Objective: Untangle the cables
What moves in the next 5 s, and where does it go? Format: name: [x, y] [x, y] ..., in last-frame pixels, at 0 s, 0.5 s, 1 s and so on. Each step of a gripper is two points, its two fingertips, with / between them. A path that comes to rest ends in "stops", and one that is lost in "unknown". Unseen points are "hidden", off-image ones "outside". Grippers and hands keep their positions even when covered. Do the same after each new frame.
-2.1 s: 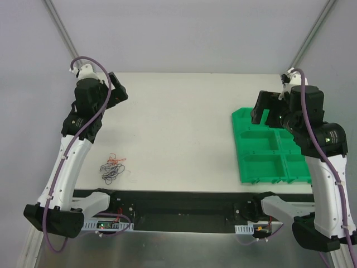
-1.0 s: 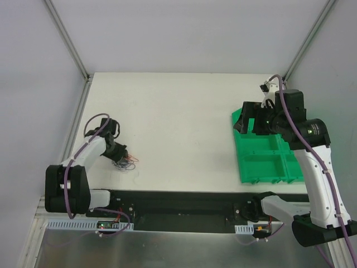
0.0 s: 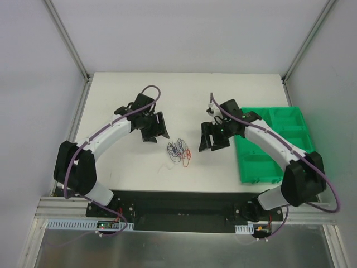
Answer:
orange cable: [187, 156] [187, 156] [187, 156] [187, 156] [189, 153] [192, 149] [195, 145] [199, 127] [200, 125] [226, 123] [265, 110]
robot's left gripper: [157, 141]/[169, 137] [168, 148]/[178, 143] [171, 150]/[180, 146] [171, 150]/[180, 146] [170, 151]/[179, 147] [170, 149]/[178, 146] [179, 132]/[188, 133] [198, 137]/[202, 137] [194, 144]/[194, 143] [191, 148]/[192, 148] [189, 144]/[196, 143]
robot's right gripper: [200, 151]/[211, 150] [188, 155]/[194, 154] [184, 157]/[191, 155] [179, 157]/[186, 153] [179, 156]/[181, 155] [187, 144]/[187, 144] [196, 127]/[196, 127] [200, 112]/[200, 112] [219, 98]/[219, 98] [254, 94]/[254, 94] [274, 74]/[274, 74]

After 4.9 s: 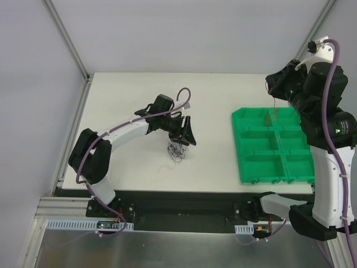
orange cable: [271, 110] [246, 111] [247, 113] [247, 115] [248, 117] [258, 120] stops
robot's left gripper: [190, 144]/[196, 143] [185, 141]/[195, 141] [182, 134]/[193, 137] [175, 135]/[186, 136] [173, 137]/[184, 137] [173, 139]/[185, 138] [171, 137]/[184, 136] [161, 149]/[170, 145] [165, 159]/[174, 155] [167, 172]/[175, 171] [161, 159]/[175, 160]
robot's right gripper: [270, 77]/[270, 77] [282, 68]/[282, 68] [281, 75]/[281, 75] [264, 104]/[264, 104] [245, 95]/[245, 95] [265, 109]/[265, 109] [257, 119]/[263, 122] [223, 122]/[233, 123] [189, 152]/[197, 151] [195, 151]/[203, 150] [195, 151]/[202, 151]

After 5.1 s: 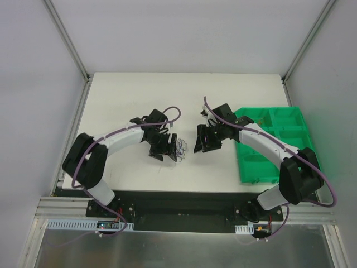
dark purple cable: [177, 150] [182, 152] [188, 154] [191, 160] [189, 162] [187, 162] [186, 158] [185, 152] [183, 137] [181, 136] [176, 135]
long white cable: [175, 154] [180, 153] [187, 153] [190, 155] [189, 157] [188, 155] [187, 151] [186, 144] [185, 127] [182, 123] [191, 104]
short white cable: [178, 149] [182, 151] [187, 154] [190, 159] [188, 162] [187, 161] [187, 158] [186, 153] [184, 138] [182, 137] [176, 135]
robot's left gripper: [164, 160]/[176, 160] [172, 170]/[173, 170] [191, 148]/[192, 148] [197, 139]/[198, 139] [198, 134]/[198, 134] [194, 128]/[194, 128] [195, 126]/[195, 126] [181, 119]/[189, 120] [176, 127]/[186, 132] [180, 114]/[187, 116] [170, 136]/[174, 137]
robot's right gripper: [195, 151]/[202, 151] [195, 151]/[202, 151] [194, 153]/[201, 151] [194, 145]/[202, 141] [189, 139]/[194, 135] [194, 143]/[201, 138] [184, 139]/[190, 135] [186, 122]/[186, 122] [185, 99]/[185, 99] [183, 93]/[183, 93] [198, 52]/[198, 52]

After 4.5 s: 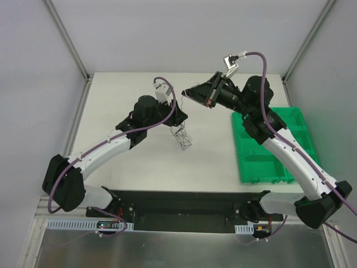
dark purple cable: [181, 136] [176, 135] [175, 139] [181, 152] [183, 154] [180, 146] [166, 141] [151, 131] [148, 140] [156, 144] [157, 145]
long white cable: [182, 123] [191, 104] [196, 98] [196, 112] [198, 114] [204, 97] [213, 81] [224, 75] [236, 88] [215, 108] [211, 105]
short white cable: [182, 137] [176, 135] [175, 139] [179, 152] [181, 155] [178, 148] [164, 143] [151, 132] [151, 141] [159, 146] [160, 147]
robot's left gripper: [181, 114]/[187, 116] [168, 137]/[173, 137] [157, 142]/[161, 142] [159, 129]/[171, 129] [183, 128]/[194, 138] [187, 135]/[193, 137] [162, 139]/[168, 140] [140, 138]/[147, 136] [126, 139]/[131, 136] [135, 132]/[145, 127] [159, 132]/[170, 134]
robot's right gripper: [183, 92]/[183, 92] [203, 48]/[203, 48] [248, 17]/[248, 17] [218, 47]/[218, 47] [215, 51]/[215, 51] [238, 7]/[238, 7] outside outside outside [259, 9]/[259, 9] [251, 6]/[251, 6]

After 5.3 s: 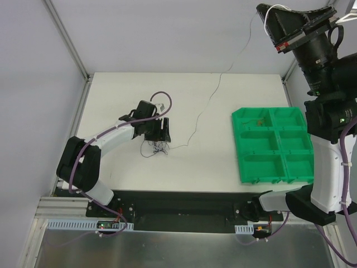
dark purple cable: [157, 146] [138, 145] [130, 135] [146, 135] [142, 149] [139, 145] [149, 119] [155, 118] [167, 131] [182, 141] [182, 141]
long white cable: [211, 99] [200, 84] [226, 104] [232, 104] [205, 113] [175, 150] [168, 151] [174, 150] [180, 153] [183, 152] [183, 152]
short white cable: [160, 147] [140, 143] [124, 134] [120, 132] [118, 131] [127, 112] [136, 88] [144, 74] [135, 63] [117, 58] [148, 84]
robot's left gripper: [159, 140]/[170, 141] [141, 141]/[142, 141] [105, 131]/[106, 131] [87, 126]/[88, 125] [90, 109]/[91, 109] [120, 82]/[120, 82] [129, 59]/[129, 59] [144, 50]/[144, 49] [132, 11]/[133, 11] outside [143, 54]/[143, 53]
robot's right gripper: [261, 4]/[261, 4] [277, 2]/[277, 2] outside outside [338, 15]/[338, 15] [192, 121]/[192, 121] [190, 131]/[200, 128] [146, 112]/[157, 105] [165, 127]/[168, 126] [177, 130]/[189, 126] [170, 107]/[180, 100]

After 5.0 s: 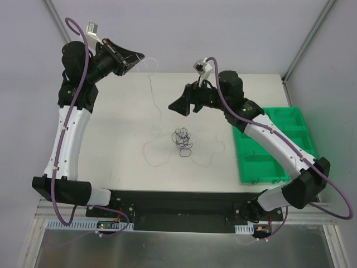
short white cable: [151, 85] [151, 82] [159, 105] [170, 98] [227, 74] [265, 79] [268, 89] [266, 107] [260, 131] [258, 142] [258, 143]
robot's left gripper: [143, 54]/[143, 54] [149, 58]/[149, 57] [155, 66]/[155, 65] [150, 76]/[155, 65] [137, 86]/[150, 79] [133, 87]/[147, 82] [133, 89]/[148, 85] [134, 93]/[148, 89] [134, 93]/[148, 89] [135, 107]/[149, 103] [137, 131]/[151, 126]
robot's right gripper: [169, 106]/[179, 99] [160, 101]/[169, 94] [153, 94]/[158, 90] [176, 85]/[176, 85] [244, 53]/[244, 53] [276, 51]/[276, 51] [289, 63]/[289, 63] [285, 80]/[285, 80] [267, 125]/[267, 125] [260, 144]/[260, 144] [257, 136]/[271, 142]

